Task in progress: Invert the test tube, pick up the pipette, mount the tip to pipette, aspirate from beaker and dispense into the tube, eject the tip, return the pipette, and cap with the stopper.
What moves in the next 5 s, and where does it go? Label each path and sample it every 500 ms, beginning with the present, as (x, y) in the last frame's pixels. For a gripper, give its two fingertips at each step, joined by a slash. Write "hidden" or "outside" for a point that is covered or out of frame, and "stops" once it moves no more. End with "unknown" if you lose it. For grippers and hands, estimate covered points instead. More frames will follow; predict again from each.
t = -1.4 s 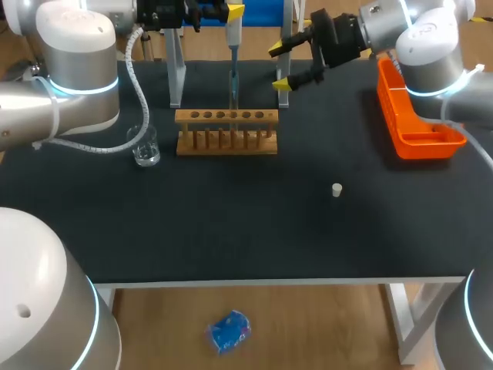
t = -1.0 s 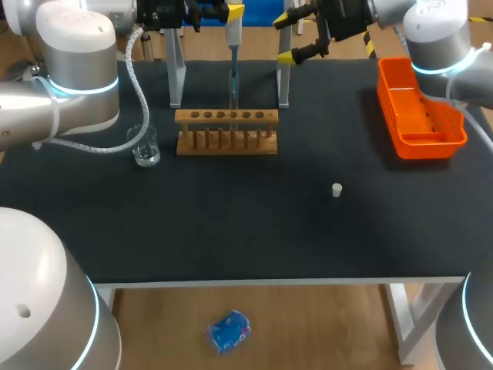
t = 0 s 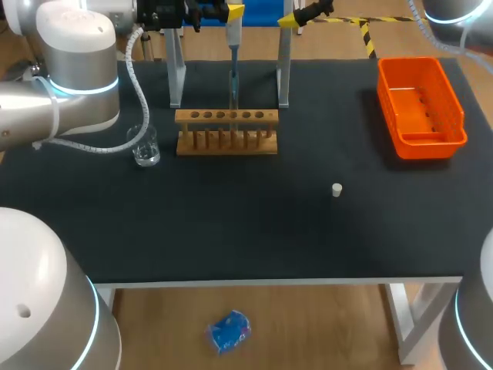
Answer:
robot's right gripper: (276, 24)/outside outside outside outside outside outside outside outside outside outside outside

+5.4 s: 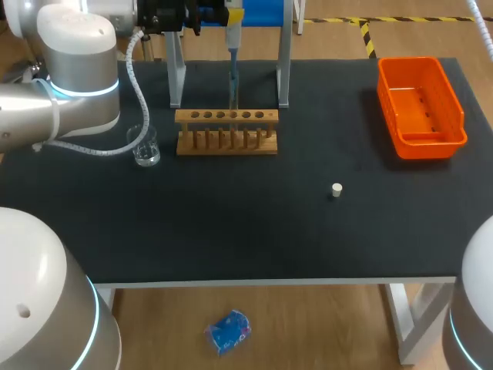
white and blue pipette: (233, 32) (233, 31) (233, 30) (233, 30) (233, 29) (233, 29) (233, 29) (233, 28) (233, 28) (233, 24) (234, 21)
robot's left gripper: (240, 3)/(243, 10) (240, 1)/(243, 8) (240, 0)/(243, 7) outside/(243, 7) (240, 0)/(243, 7) (240, 0)/(243, 7) (240, 0)/(243, 7) (240, 0)/(243, 7) outside/(244, 6) outside/(244, 1) outside
robot's right gripper: outside outside outside outside outside (290, 18)/outside (288, 24)/outside (290, 32)/(277, 4) stops

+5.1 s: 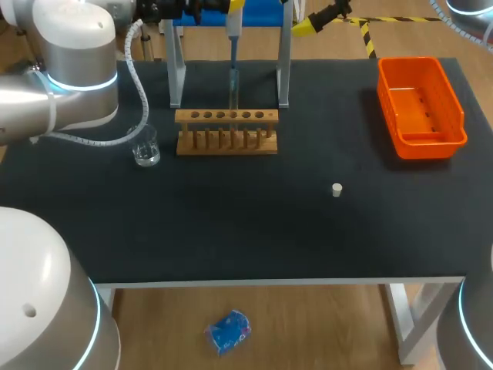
white and blue pipette: (234, 21) (234, 17) (234, 12) (233, 7) (232, 3) (236, 1) (228, 4) (233, 37) (244, 69) (242, 77) (239, 77)
robot's left gripper: outside outside outside outside outside outside outside outside (259, 43)/(262, 53) (247, 54)/(248, 65) (247, 54)/(248, 64)
robot's right gripper: (290, 32)/(277, 4) (290, 32)/(277, 4) (290, 32)/(277, 4) (290, 32)/(277, 4) (290, 32)/(277, 4) (290, 32)/(277, 4) (290, 32)/(277, 4) (290, 32)/(277, 4) (290, 32)/(277, 4) (290, 32)/(277, 4) (297, 37)/(284, 11)

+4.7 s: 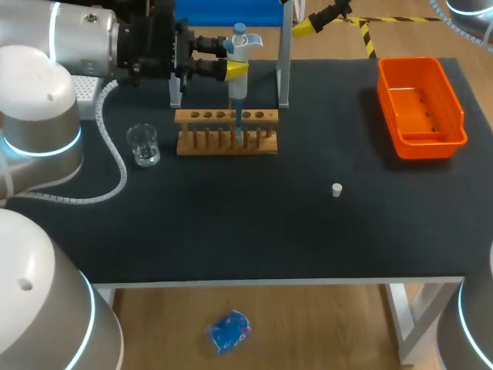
white and blue pipette: (240, 77) (239, 77) (239, 77) (239, 77) (239, 77) (239, 77) (239, 77) (238, 76) (239, 74) (241, 70) (270, 66)
robot's left gripper: (248, 54)/(248, 65) (247, 54)/(248, 64) (247, 53)/(248, 64) (247, 53)/(247, 64) (247, 53)/(247, 64) (247, 53)/(247, 64) (247, 53)/(247, 64) (247, 52)/(247, 62) (247, 52)/(248, 62) (247, 49)/(248, 68) (247, 40)/(248, 78)
robot's right gripper: (290, 32)/(277, 4) (305, 50)/(292, 25) (293, 78)/(282, 49) (283, 88)/(270, 56) (258, 90)/(242, 58) (234, 98)/(220, 67) (225, 94)/(215, 68) (224, 87)/(221, 78) (225, 88)/(221, 79) (226, 85)/(222, 76) (254, 77)/(251, 68)

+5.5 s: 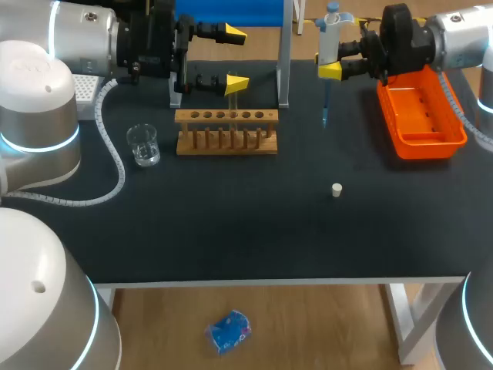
white and blue pipette: (329, 59) (344, 54) (411, 33) (443, 41) (457, 44) (461, 42) (467, 43) stops
robot's left gripper: (247, 40)/(248, 78) (247, 40)/(248, 78) (247, 40)/(249, 78) (247, 40)/(248, 78) (247, 40)/(248, 78) (247, 40)/(248, 78) (245, 40)/(248, 77) (286, 15)/(289, 48) outside/(338, 27) outside/(349, 22) outside
robot's right gripper: (314, 70)/(312, 61) (329, 65)/(326, 56) (397, 39)/(396, 31) (440, 47)/(439, 39) (442, 49)/(441, 41) (450, 45)/(449, 37) (454, 47)/(453, 39) stops

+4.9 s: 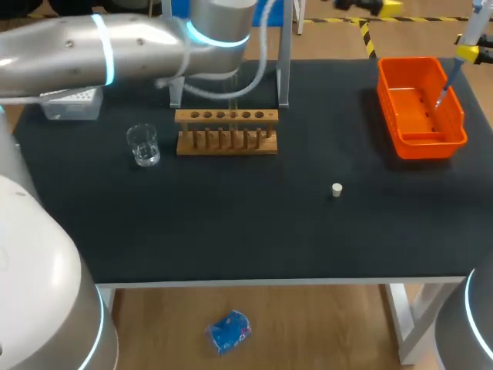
robot's left gripper: outside/(401, 5) outside outside/(448, 1) outside outside outside outside outside outside outside outside

